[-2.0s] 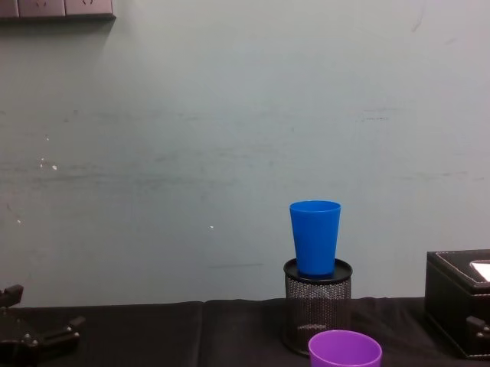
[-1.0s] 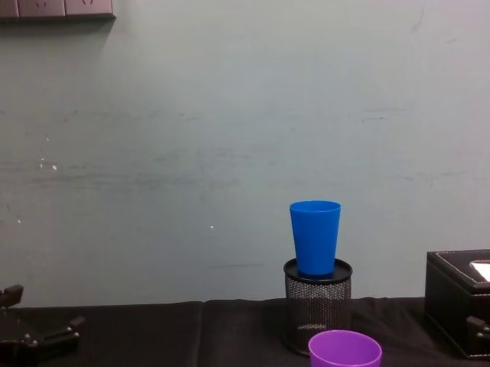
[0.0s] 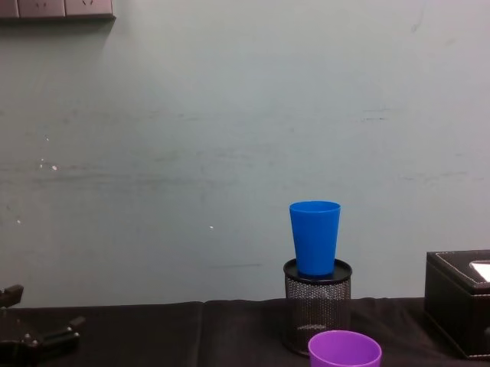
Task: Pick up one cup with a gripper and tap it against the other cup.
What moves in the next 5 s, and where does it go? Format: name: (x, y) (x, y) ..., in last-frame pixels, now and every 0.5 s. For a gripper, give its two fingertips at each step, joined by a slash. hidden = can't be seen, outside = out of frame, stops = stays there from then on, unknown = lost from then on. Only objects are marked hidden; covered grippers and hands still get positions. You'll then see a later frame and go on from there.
purple plastic cup: (345, 365) (345, 365) (345, 365) (345, 365) (345, 365) (344, 365) (347, 348) (362, 296) stops
robot's right gripper: outside/(485, 341) outside/(418, 360) outside/(384, 355) outside/(362, 353) outside/(349, 349) outside/(345, 347) (308, 341)/(343, 319) (322, 277)/(358, 259) stops

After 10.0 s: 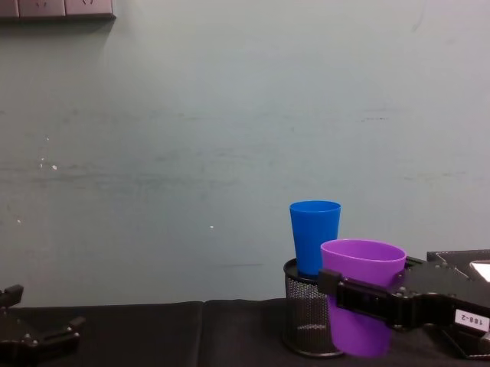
purple plastic cup: (362, 296) (362, 296) (362, 296) (362, 295) (361, 291) (357, 282) (353, 271) (348, 262) (342, 256) (338, 254) (338, 253)
robot's right gripper: (321, 280)/(357, 261) (321, 280)/(357, 261) (321, 280)/(357, 261) (321, 280)/(357, 261) (322, 275)/(357, 256) (326, 267)/(358, 254) (328, 256)/(365, 248) (313, 248)/(349, 238) (307, 241)/(343, 232) stops

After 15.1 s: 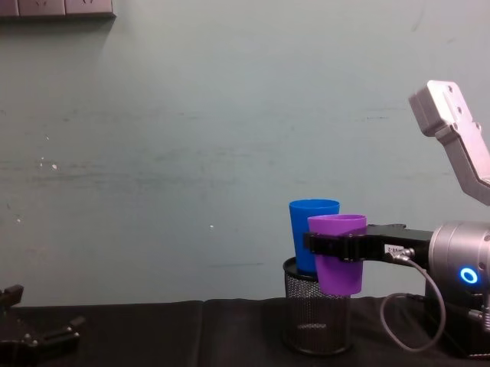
purple plastic cup: (338, 253) (338, 253) (338, 253) (338, 253) (338, 253) (338, 253) (338, 253) (338, 253) (343, 270) (359, 318) (361, 365)
robot's right gripper: (307, 240)/(342, 232) (307, 240)/(342, 232) (307, 240)/(342, 232) (307, 240)/(342, 232) (307, 240)/(342, 232) (307, 240)/(342, 232) (307, 240)/(342, 232) (307, 240)/(342, 232) (310, 256)/(346, 245) (320, 306)/(358, 287) (323, 357)/(362, 333)

